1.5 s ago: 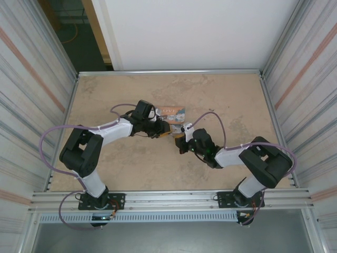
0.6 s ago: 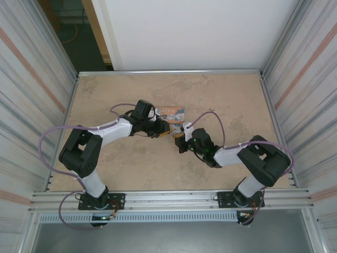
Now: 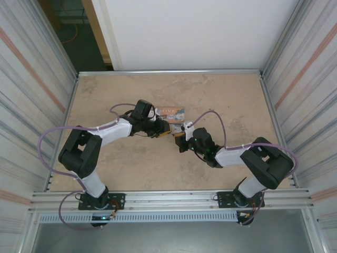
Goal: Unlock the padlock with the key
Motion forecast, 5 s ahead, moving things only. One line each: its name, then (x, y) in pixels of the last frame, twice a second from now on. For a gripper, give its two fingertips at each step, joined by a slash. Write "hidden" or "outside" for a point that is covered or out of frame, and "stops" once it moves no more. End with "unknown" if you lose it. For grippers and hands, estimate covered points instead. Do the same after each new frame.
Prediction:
small blue padlock: (173, 134) (172, 133) (170, 132) (169, 130) (169, 129) (168, 128) (169, 129) stops
small silver key: (171, 133) (170, 131) (168, 130) (167, 129) (167, 128) (167, 127) (167, 128) (169, 131) (169, 132) (167, 131) (164, 130)
robot's left gripper: (168, 133)/(171, 131) (168, 133)/(171, 131) (166, 130)/(169, 129) (166, 130)/(168, 128) (165, 129)/(167, 127) (165, 128)/(168, 126) (166, 128)/(168, 127) (167, 133)/(169, 131) (167, 135)/(171, 131) (158, 133)/(164, 128) (152, 138)/(156, 131)
robot's right gripper: (175, 135)/(175, 135) (174, 135)/(174, 135) (171, 133)/(171, 133) (170, 131)/(170, 131) (169, 130)/(169, 130) (168, 129)/(168, 129) (169, 129)/(169, 129) (171, 135)/(171, 135) stops

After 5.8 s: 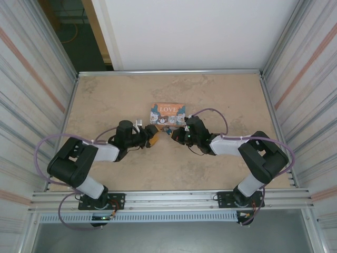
robot's left gripper: (158, 138)/(161, 131) (163, 137)/(164, 131) (165, 134)/(166, 129) (168, 133)/(168, 129) (169, 131)/(170, 128) (168, 130)/(168, 129) (165, 132)/(165, 131) stops
robot's right gripper: (172, 135)/(172, 135) (172, 135)/(172, 135) (172, 135)/(172, 135) (171, 135)/(171, 135) (171, 134)/(171, 134) (171, 132)/(173, 133) (179, 129)/(185, 129) (173, 141)/(179, 134) (175, 143)/(178, 134) (172, 143)/(173, 134) (168, 140)/(169, 133)

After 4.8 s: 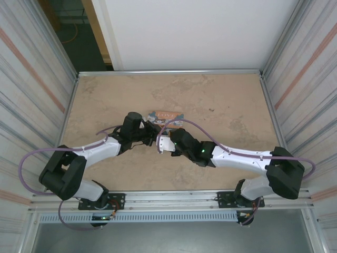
orange LOVE tin box: (165, 123) (165, 123) (165, 123) (165, 123) (165, 122) (165, 121) (166, 122) (167, 123) (169, 124) (173, 124) (177, 124)
small blue padlock: (165, 131) (165, 131) (165, 131) (165, 130) hidden hidden (166, 131) (170, 136) (174, 137) (181, 136) (186, 135)
small silver key: hidden hidden hidden hidden hidden hidden (168, 134) (171, 139) (175, 140) (183, 139) (189, 138)
robot's left gripper: (164, 132)/(164, 131) (164, 132)/(164, 131) (164, 132)/(164, 131) (164, 132)/(164, 131) (164, 131)/(164, 130) (164, 130)/(164, 129) (164, 131)/(164, 130) (168, 138)/(169, 137) (170, 140)/(171, 137) (164, 137)/(167, 131) (153, 129)/(159, 123)
robot's right gripper: (169, 140)/(170, 133) (167, 138)/(168, 133) (167, 136)/(167, 134) (167, 135)/(167, 135) (166, 134)/(166, 134) (167, 132)/(167, 132) (167, 133)/(167, 133) (172, 140)/(172, 140) (175, 141)/(175, 141) (182, 139)/(182, 139) (190, 138)/(190, 138)

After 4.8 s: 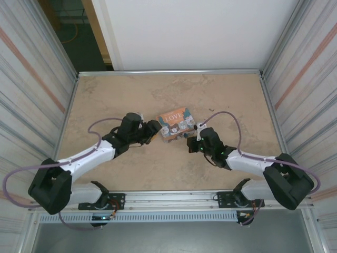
robot's left gripper: (157, 134)/(162, 128) (150, 129)/(157, 124) (149, 130)/(156, 124) (147, 130)/(154, 124) (146, 129)/(153, 123) (144, 130)/(153, 123) (146, 131)/(159, 123) (150, 127)/(160, 119) (155, 130)/(162, 124) (158, 132)/(164, 126) (159, 131)/(165, 127)
robot's right gripper: (188, 138)/(188, 138) (192, 140)/(192, 140) (190, 138)/(190, 138) (189, 139)/(190, 140) (191, 141)/(196, 144) (190, 135)/(203, 140) (189, 133)/(202, 138) (184, 130)/(197, 132) (181, 131)/(192, 131) (178, 131)/(188, 129) (177, 133)/(185, 131)

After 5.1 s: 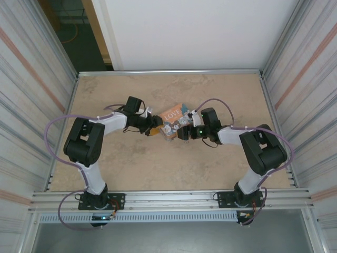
orange LOVE tin box: (176, 122) (176, 122) (176, 123) (177, 124) (178, 125) (177, 124) (175, 123) (174, 122) (172, 121) (171, 121) (169, 120)
small blue padlock: (186, 138) (183, 139) (182, 141) (182, 142) (182, 143) (184, 140) (183, 137) (183, 135) (185, 133) (187, 131) (189, 130)
small silver key: (186, 142) (183, 143) (182, 145) (181, 146) (181, 147) (182, 145) (181, 141) (180, 139) (182, 138) (184, 136) (187, 135)
robot's right gripper: (176, 133)/(185, 132) (177, 134)/(183, 133) (178, 135)/(182, 135) (180, 137)/(181, 137) (183, 138)/(183, 138) (185, 136)/(185, 136) (186, 132)/(186, 132) (185, 130)/(185, 130) (185, 128)/(185, 128) (187, 125)/(187, 125) (191, 125)/(191, 125)

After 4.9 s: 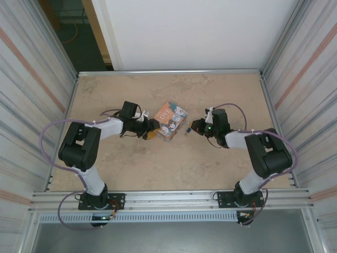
small blue padlock: (189, 129) (193, 132) (194, 137) (191, 145) (191, 152) (190, 159) (188, 162) (185, 163) (182, 163) stops
small silver key: (186, 134) (191, 138) (192, 143) (190, 151) (190, 158) (190, 164) (188, 167) (185, 168) (182, 168) stops
robot's left gripper: (156, 134)/(161, 129) (149, 130)/(155, 124) (145, 123)/(152, 117) (122, 119)/(135, 116) (106, 122)/(124, 120) (107, 126)/(126, 130) (109, 126)/(127, 130) stops
robot's right gripper: (190, 125)/(190, 125) (194, 127)/(194, 127) (195, 132)/(195, 132) (191, 141)/(191, 141) (190, 149)/(190, 149) (189, 154)/(189, 154) (187, 158)/(187, 158) (183, 158)/(183, 158) (180, 158)/(180, 158) stops

